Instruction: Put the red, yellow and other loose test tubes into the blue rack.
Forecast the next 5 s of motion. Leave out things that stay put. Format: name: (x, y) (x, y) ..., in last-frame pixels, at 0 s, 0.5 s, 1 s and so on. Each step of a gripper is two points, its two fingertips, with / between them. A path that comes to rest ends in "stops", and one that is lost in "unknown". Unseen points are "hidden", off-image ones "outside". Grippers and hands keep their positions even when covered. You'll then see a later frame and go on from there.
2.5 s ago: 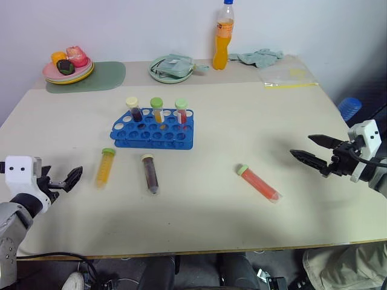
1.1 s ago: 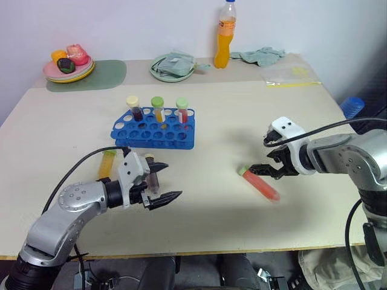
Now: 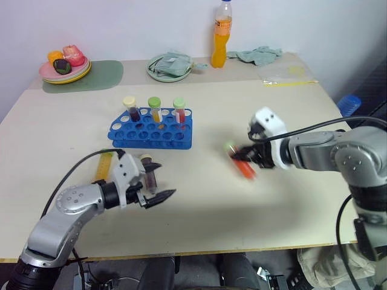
red test tube with light green cap: (241, 161) (185, 112) (171, 116) (170, 119) (172, 118) (172, 119) (172, 120) (173, 127) (173, 129) stops
yellow test tube with green cap: (103, 168) (101, 169) (98, 171) (99, 170) (99, 170) (99, 170) (99, 170) (98, 170) (98, 170) (100, 170) (83, 161)
left gripper: (162, 165)/(177, 190) (115, 142)/(138, 154) (107, 153)/(130, 165) (114, 157)/(135, 171) (115, 157)/(136, 170) (116, 157)/(137, 171) (117, 158)/(138, 171) (110, 155)/(132, 167) (91, 150)/(117, 158) (70, 151)/(95, 161) (78, 154)/(99, 161)
right gripper: (231, 156)/(241, 148) (179, 106)/(191, 102) (164, 110)/(175, 107) (163, 112)/(174, 109) (166, 112)/(177, 108) (166, 113)/(177, 109) (166, 115)/(177, 111) (173, 122)/(184, 116) (185, 126)/(197, 115) (198, 161)/(206, 140) (194, 178)/(199, 155)

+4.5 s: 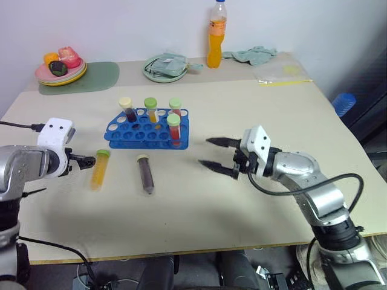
red test tube with light green cap: (175, 130) (176, 130) (177, 129) (179, 129) (180, 129) (180, 129) (180, 129) (179, 129) (180, 129) (179, 130) (184, 129)
yellow test tube with green cap: (100, 170) (83, 161) (73, 123) (114, 117) (149, 115) (152, 118) (154, 124) (155, 129) (156, 129) (154, 129) (160, 128)
dark brown test tube with cream cap: (146, 174) (147, 174) (148, 173) (150, 173) (151, 173) (151, 173) (151, 173) (150, 173) (143, 170) (124, 161) (98, 130)
left gripper: (70, 151)/(95, 161) (78, 154)/(99, 161) (67, 121)/(80, 121) (107, 114)/(122, 114) (142, 111)/(157, 111) (146, 114)/(160, 112) (138, 113)/(157, 113) (127, 126)/(154, 127) (128, 155)/(152, 155) (114, 152)/(131, 153) (90, 121)/(103, 121)
right gripper: (198, 161)/(206, 140) (194, 178)/(199, 155) (193, 178)/(199, 156) (192, 171)/(201, 151) (192, 165)/(203, 148) (192, 165)/(203, 148) (192, 165)/(203, 148) (191, 166)/(201, 148) (188, 167)/(197, 148) stops

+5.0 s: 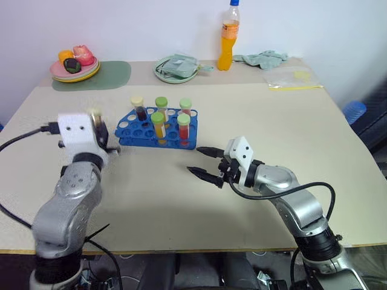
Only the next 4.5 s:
red test tube with light green cap: (184, 129) (173, 130) (177, 130) (179, 129) (177, 130) (175, 130) (177, 130) stops
yellow test tube with green cap: (160, 128) (148, 130) (152, 129) (154, 129) (152, 129) (150, 129) (153, 129) stops
dark brown test tube with cream cap: (98, 130) (104, 150) (102, 169) (100, 166) (93, 162) (96, 156) (107, 137) (117, 117) (126, 120) (128, 127)
left gripper: (90, 121)/(103, 121) (103, 141)/(117, 147) (103, 159)/(115, 170) (85, 159)/(106, 176) (87, 154)/(105, 170) (90, 146)/(104, 156) (101, 130)/(115, 134) (111, 114)/(125, 112) (119, 116)/(132, 114) (116, 118)/(140, 118)

